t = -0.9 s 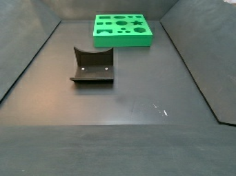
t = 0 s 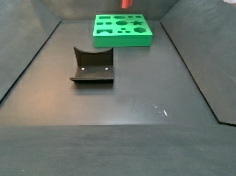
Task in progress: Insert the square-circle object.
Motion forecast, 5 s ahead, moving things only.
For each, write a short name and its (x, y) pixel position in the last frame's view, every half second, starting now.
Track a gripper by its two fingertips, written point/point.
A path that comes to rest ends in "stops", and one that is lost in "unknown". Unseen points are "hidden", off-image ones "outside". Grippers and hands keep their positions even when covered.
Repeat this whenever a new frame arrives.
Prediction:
red square-circle peg: (127, 0) (128, 2) (128, 3) (129, 5) (131, 6) (134, 6) (135, 6) (136, 7) (137, 8) (136, 12) (136, 14)
robot gripper: outside outside outside (133, 2)/(132, 0) (134, 3)/(134, 1) (137, 4)/(136, 2) (138, 4)/(137, 2) (139, 4)/(138, 2) (140, 6)/(139, 4) (139, 11)/(139, 8) (139, 14)/(138, 11)

